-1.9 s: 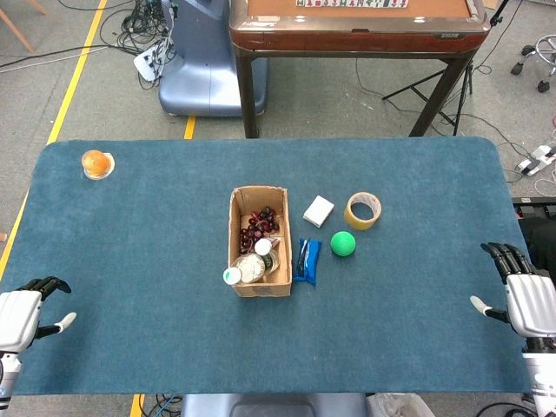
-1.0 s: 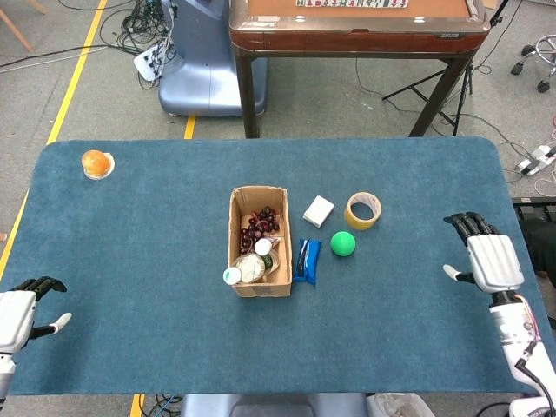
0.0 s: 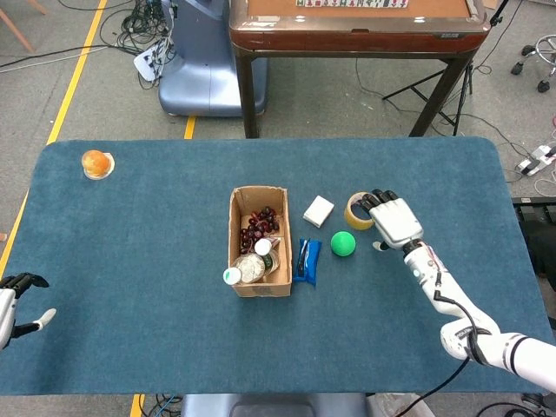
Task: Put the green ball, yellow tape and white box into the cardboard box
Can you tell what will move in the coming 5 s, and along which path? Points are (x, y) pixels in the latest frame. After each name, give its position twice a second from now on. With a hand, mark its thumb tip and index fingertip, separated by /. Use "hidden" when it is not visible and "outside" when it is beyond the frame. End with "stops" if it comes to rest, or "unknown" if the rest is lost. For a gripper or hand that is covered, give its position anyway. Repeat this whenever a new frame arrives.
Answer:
green ball: (343, 243) (343, 243) (343, 243) (344, 243) (345, 243) (337, 222) (303, 216) (270, 218) (255, 215) stops
left robot hand: (55, 310)/(49, 286) (52, 310)/(46, 287) (50, 310)/(43, 288) (48, 310)/(41, 288) (46, 310)/(39, 288) (46, 312)/(39, 289) (39, 308)/(31, 287) (30, 307)/(21, 284) (32, 308)/(23, 287) (39, 311)/(32, 289) (41, 312)/(34, 290)
right robot hand: (374, 244)/(358, 203) (357, 253)/(335, 218) (351, 257)/(330, 227) (349, 258)/(329, 230) (351, 256)/(331, 227) (341, 236)/(324, 204) (308, 230)/(290, 198) (278, 232)/(260, 201) (291, 231)/(260, 184) (354, 225)/(339, 187) (379, 231)/(369, 197)

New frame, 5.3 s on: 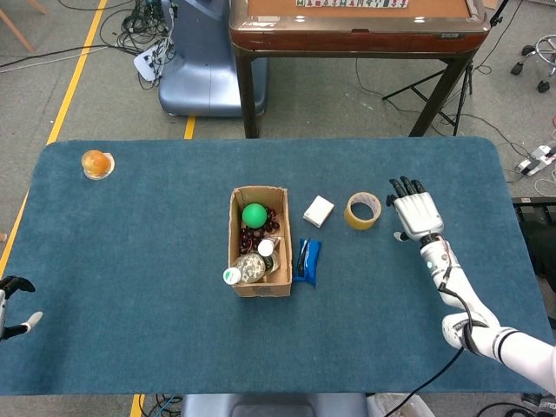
yellow tape roll: (362, 211) (362, 211) (362, 210) (361, 207) (360, 198) (341, 184) (295, 187) (269, 206) (258, 220) stops
left robot hand: (42, 313)/(35, 291) (37, 311)/(29, 289) (36, 310)/(27, 288) (37, 311)/(28, 289) (38, 311)/(30, 289) (40, 312)/(32, 290) (34, 310)/(25, 288) (28, 309)/(18, 287) stops
right robot hand: (394, 235)/(387, 203) (376, 231)/(370, 204) (368, 227)/(362, 204) (367, 225)/(362, 205) (366, 217)/(362, 200) (349, 204)/(345, 188) (309, 208)/(301, 192) (288, 223)/(266, 192) (296, 229)/(267, 185) (333, 220)/(311, 178) (350, 217)/(333, 177)

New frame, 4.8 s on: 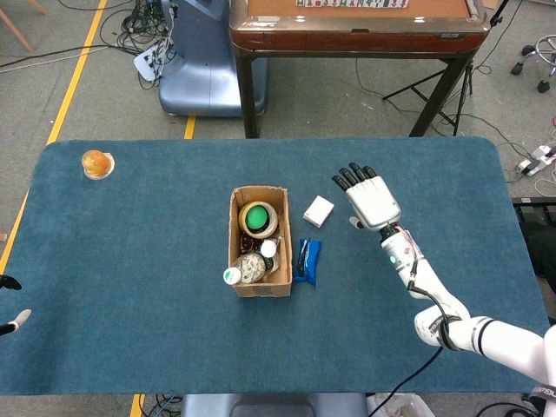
small white box: (319, 211) (319, 211) (319, 211) (319, 211) (319, 211) (319, 212) (320, 211) (317, 195) (303, 187) (282, 202) (267, 214)
left robot hand: (30, 310)/(21, 288) (27, 310)/(17, 288) (21, 311)/(10, 288) (19, 311)/(9, 288) (19, 311)/(8, 289) (19, 311)/(8, 289) (19, 311)/(8, 289) (22, 312)/(12, 290) stops
right robot hand: (350, 219)/(333, 178) (349, 215)/(334, 176) (334, 215)/(320, 180) (325, 220)/(310, 187) (324, 221)/(309, 190) (323, 223)/(308, 193) (324, 220)/(311, 193) (323, 206)/(309, 177) (310, 201)/(299, 172) (290, 216)/(275, 185) (278, 223)/(255, 184)

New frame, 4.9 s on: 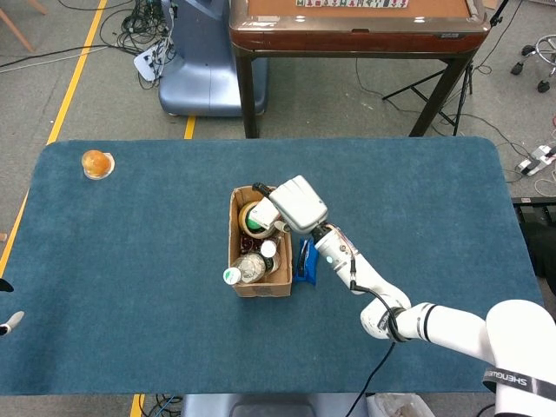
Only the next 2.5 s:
small white box: (268, 211) (266, 223) stops
left robot hand: (23, 313)/(13, 291) (26, 313)/(17, 292) (38, 317)/(30, 293) (46, 318)/(39, 292) (49, 320)/(43, 290) (50, 321)/(45, 288)
right robot hand: (275, 223)/(254, 187) (299, 220)/(276, 178) (367, 223)/(358, 189) (417, 252)/(413, 218) (454, 275)/(456, 242) (477, 289)/(482, 256)

